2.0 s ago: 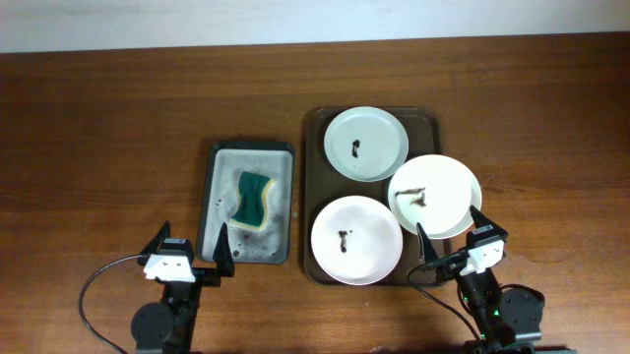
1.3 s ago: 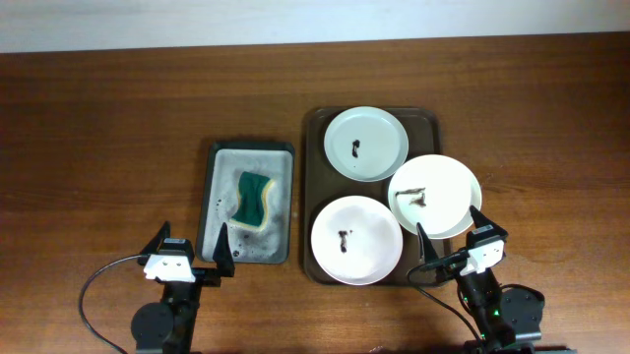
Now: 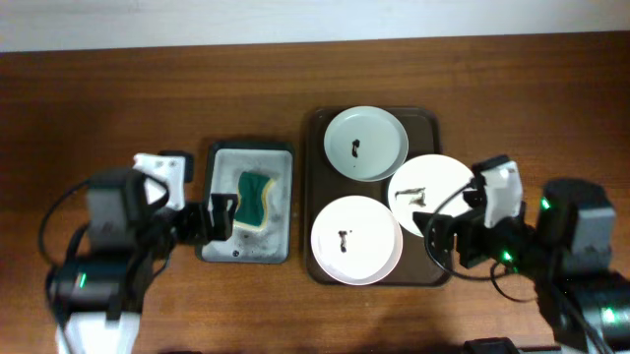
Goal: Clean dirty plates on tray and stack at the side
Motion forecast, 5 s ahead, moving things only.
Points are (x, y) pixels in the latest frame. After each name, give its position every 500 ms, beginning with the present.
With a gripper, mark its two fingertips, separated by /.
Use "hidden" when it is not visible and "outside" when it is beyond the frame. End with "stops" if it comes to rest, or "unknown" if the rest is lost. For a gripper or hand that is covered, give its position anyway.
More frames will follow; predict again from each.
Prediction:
green and yellow sponge: (253, 201) (253, 201) (253, 203) (252, 206) (250, 214) (249, 214) (248, 194) (291, 194) (355, 211) (340, 220) (340, 217)
pale pink plate: (356, 240) (356, 240) (356, 240) (356, 240) (356, 240) (356, 240) (356, 240) (358, 237) (362, 230) stops
cream white plate: (434, 197) (434, 197) (434, 197) (434, 197) (434, 197) (434, 197) (434, 197) (437, 194) (443, 189) stops
small soapy water tray: (246, 202) (246, 202) (245, 204) (244, 207) (243, 213) stops
robot's left gripper: (187, 198)/(237, 199) (242, 202)/(261, 203) (237, 215)/(269, 214) (248, 191)/(256, 191) (232, 195)/(263, 193) (253, 218)/(253, 218) (252, 190)/(252, 190) (291, 195)/(291, 195) (359, 210)/(359, 210) (355, 225)/(355, 225) (350, 214)/(350, 214)
robot's right gripper: (414, 216)/(460, 196) (403, 227)/(441, 219) (404, 229)/(440, 222) (404, 229)/(440, 222) (405, 233)/(440, 227) (413, 237)/(444, 236) (413, 238)/(427, 239) (400, 238)/(400, 238) stops

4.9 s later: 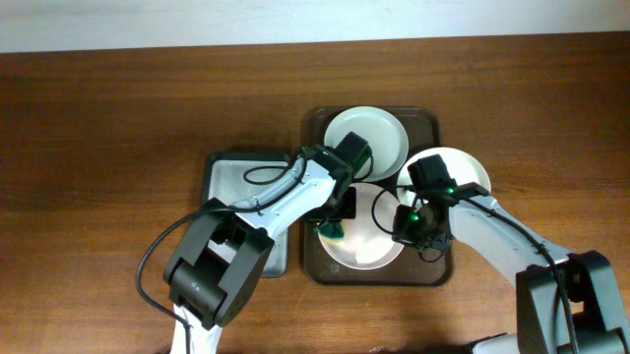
green and yellow sponge: (335, 216) (359, 220) (287, 180) (260, 207) (249, 218) stops
pale pink plate: (361, 226) (364, 226) (369, 233) (393, 215) (383, 207) (374, 201) (376, 198) (373, 191) (432, 182) (507, 174) (552, 202)
robot's left gripper: (335, 217)/(336, 217) (362, 220)/(362, 220) (289, 175)/(289, 175) (232, 212)/(256, 210) (211, 198)/(262, 193) stops
robot's right gripper: (403, 239)/(403, 239) (406, 238)/(406, 238) (411, 243)/(411, 243) (445, 221)/(445, 221) (428, 202)/(428, 202) (417, 202)/(417, 202) (418, 202)/(418, 202) (416, 199)/(416, 199) (425, 191)/(426, 190) (510, 204)/(510, 204) (576, 241)/(576, 242)

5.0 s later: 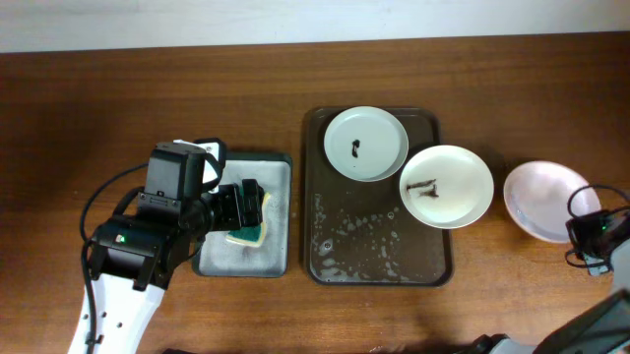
green and yellow sponge: (249, 218) (249, 218) (249, 218) (249, 218) (249, 218) (249, 218) (249, 218) (249, 219) (250, 219) (258, 214) (285, 194)
cream white plate: (447, 187) (447, 187) (449, 187) (446, 187) (434, 196) (378, 226) (372, 228) stops
robot's left gripper: (211, 198)/(262, 193) (211, 198)/(262, 193) (211, 198)/(262, 193) (211, 198)/(262, 193) (211, 198)/(262, 193) (211, 198)/(262, 193) (216, 200)/(267, 197) (246, 219)/(259, 218) (248, 218)/(261, 216) (250, 218)/(250, 218) (277, 182)/(277, 182)
robot's right gripper: (576, 241)/(576, 242) (503, 180)/(520, 197) (493, 186)/(496, 187) (478, 179)/(506, 187) (487, 192)/(487, 192) (417, 230)/(419, 231) (419, 217)/(440, 216) (416, 225)/(436, 224) (417, 228)/(437, 227) (417, 228)/(437, 227) (415, 224)/(428, 224)

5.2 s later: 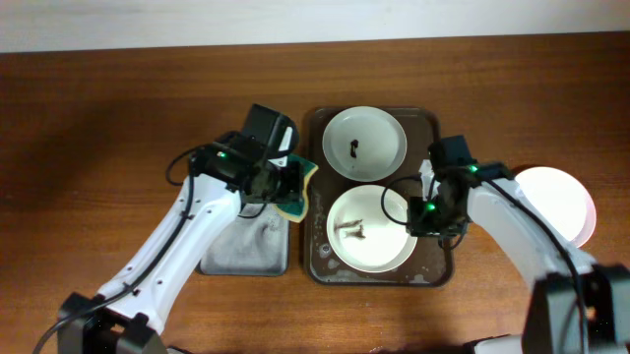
green and yellow sponge: (294, 188) (320, 205) (346, 222) (352, 221) (373, 222) (333, 215) (259, 196) (249, 218) stops
cream white plate: (372, 228) (373, 227) (374, 226) (372, 223) (378, 221) (371, 222) (375, 224) (389, 206) (386, 201) (383, 196) (379, 192)
robot's left gripper: (295, 188)/(295, 188) (356, 207)/(356, 207) (362, 231)/(362, 231) (348, 216)/(348, 216) (383, 225)/(383, 225) (329, 218)/(329, 218) (248, 187)/(248, 187) (233, 209)/(268, 205) (212, 215)/(264, 210) stops
robot's right gripper: (407, 229)/(422, 230) (414, 227)/(414, 227) (414, 227)/(415, 227) (414, 230)/(415, 230) (418, 230)/(419, 230) (410, 230)/(410, 230) (415, 231)/(416, 231) (434, 211)/(434, 211) (431, 196)/(432, 196) (416, 198)/(416, 198) (417, 196)/(417, 196)

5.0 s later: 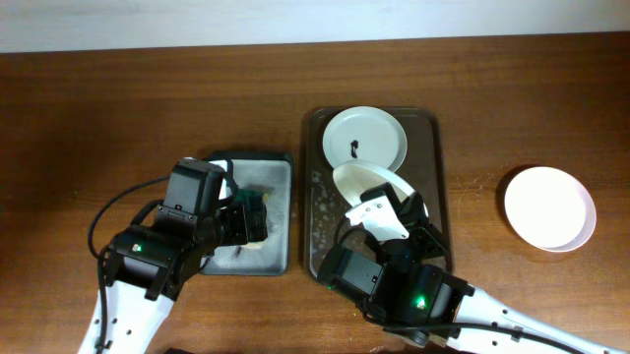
cream white plate: (379, 192) (383, 189) (387, 191) (431, 179) (475, 167) (533, 196) (551, 207) stops
pale blue plate: (364, 144) (364, 144) (364, 144) (364, 144) (364, 144) (364, 144) (364, 144) (376, 155) (387, 173) (388, 205) (387, 213)
robot's right gripper: (417, 196)/(417, 196) (420, 198)/(421, 198) (423, 194)/(423, 194) (434, 201)/(434, 201) (500, 186)/(500, 186) (566, 226)/(572, 236) (445, 150)/(465, 154) (402, 150)/(403, 150) (444, 182)/(444, 182) (430, 208)/(430, 208) (418, 212)/(433, 213)

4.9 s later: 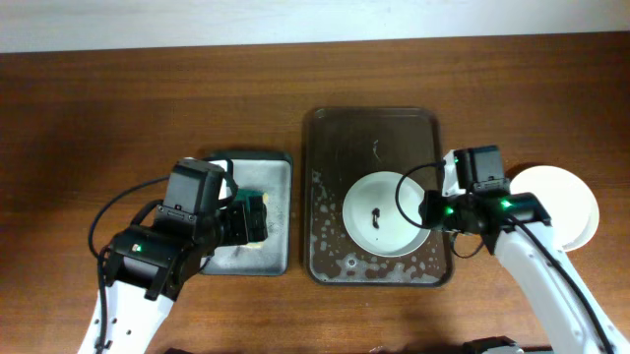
green and yellow sponge: (249, 219) (248, 217) (249, 221) (250, 222) (248, 196) (276, 192) (285, 195) (291, 194) (325, 196) (369, 215) (355, 217)
pale blue plate: (387, 213) (387, 213) (387, 213) (387, 213) (387, 213) (401, 211) (397, 212) (383, 213) (378, 215) (378, 218) (374, 218)
robot's left gripper: (213, 215)/(265, 210) (239, 212)/(269, 210) (244, 210)/(260, 207) (247, 221)/(252, 219) (247, 194)/(247, 194) (282, 194)/(282, 194) (282, 194)/(282, 194) (282, 194)/(282, 194) (325, 193)/(325, 193) (383, 218)/(383, 218) (337, 212)/(337, 212)
robot's right gripper: (419, 210)/(434, 211) (416, 226)/(431, 226) (415, 233)/(430, 233) (417, 232)/(435, 233) (418, 219)/(432, 220) (417, 213)/(430, 214) (435, 203)/(450, 203) (423, 215)/(428, 215) (415, 221)/(415, 221) (416, 223)/(416, 223) (409, 224)/(410, 224)

